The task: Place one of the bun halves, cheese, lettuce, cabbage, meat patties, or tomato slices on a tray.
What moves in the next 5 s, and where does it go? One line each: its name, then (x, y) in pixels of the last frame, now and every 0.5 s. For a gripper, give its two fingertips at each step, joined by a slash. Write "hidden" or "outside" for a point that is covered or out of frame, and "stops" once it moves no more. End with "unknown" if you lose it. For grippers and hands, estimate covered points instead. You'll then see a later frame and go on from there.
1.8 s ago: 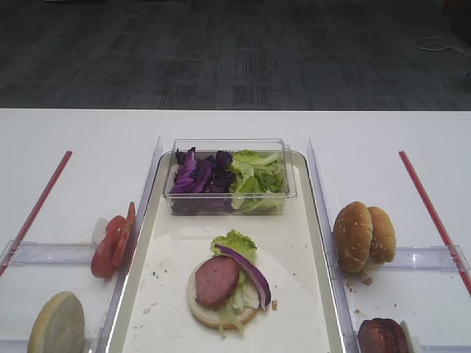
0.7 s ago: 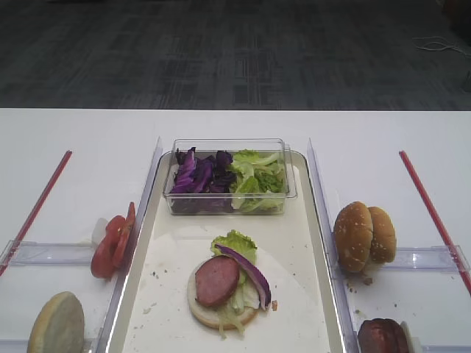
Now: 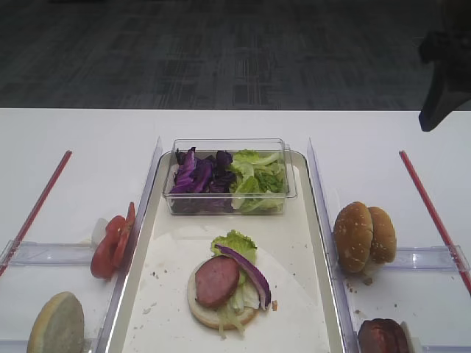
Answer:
sesame bun half: (352, 237) (352, 237) (352, 237) (352, 237) (352, 237) (351, 236) (350, 236) (348, 236) (347, 236) (346, 233) (340, 221)
sesame bun half: (378, 235) (378, 235) (378, 235) (378, 235) (379, 236) (380, 237) (380, 238) (379, 237) (378, 237) (379, 239) (379, 254)
robot's right gripper: (429, 123)/outside (372, 158)/(420, 167) (347, 189)/(393, 196) (336, 197)/(380, 205) (326, 209)/(369, 217) (316, 210)/(358, 218) (307, 225)/(348, 231) (322, 232)/(346, 233) (330, 233)/(343, 233) (331, 235)/(344, 235) (326, 219)/(338, 220)

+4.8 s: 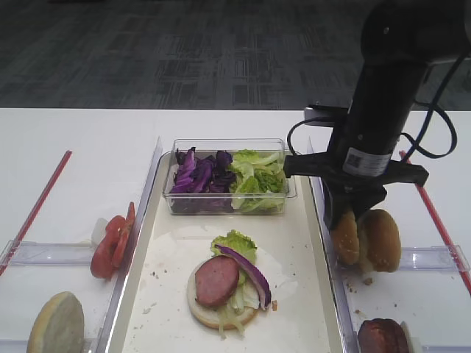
sesame bun half: (344, 230) (336, 212) (327, 205) (315, 197) (292, 203) (254, 224) (231, 230) (214, 238) (219, 241) (219, 262) (222, 264)
sesame bun half: (379, 240) (378, 270) (375, 290) stops
robot's right gripper: (328, 225)/(341, 226) (321, 207)/(333, 208) (312, 205)/(324, 206) (302, 198)/(314, 199) (282, 192)/(292, 194) (238, 217)/(246, 222) (222, 207)/(228, 212) (209, 226)/(213, 230) (213, 231)/(217, 234) (216, 250)/(219, 254) (221, 255)/(224, 258)

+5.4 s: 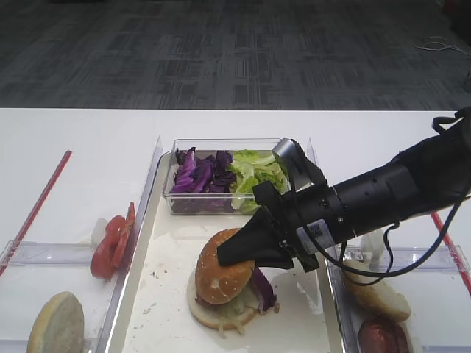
sesame bun half: (225, 266) (228, 273) (231, 277) stops
robot's right gripper: (221, 255)/(224, 259) (218, 257)/(231, 269) (215, 254)/(234, 273) (220, 255)/(242, 272) (225, 254)/(249, 270) (236, 250)/(262, 263) (247, 237)/(276, 247) (283, 182)/(316, 186) (326, 167)/(362, 165) (343, 165)/(380, 161) (397, 151)/(436, 153)

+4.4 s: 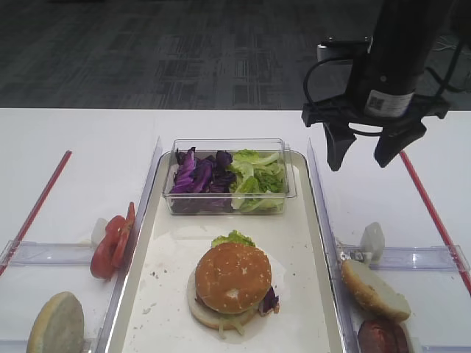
robot's right gripper: (338, 166)/(374, 163) (385, 153)/(424, 154) (402, 151)/(441, 152) (426, 155)/(469, 155) outside outside outside stops

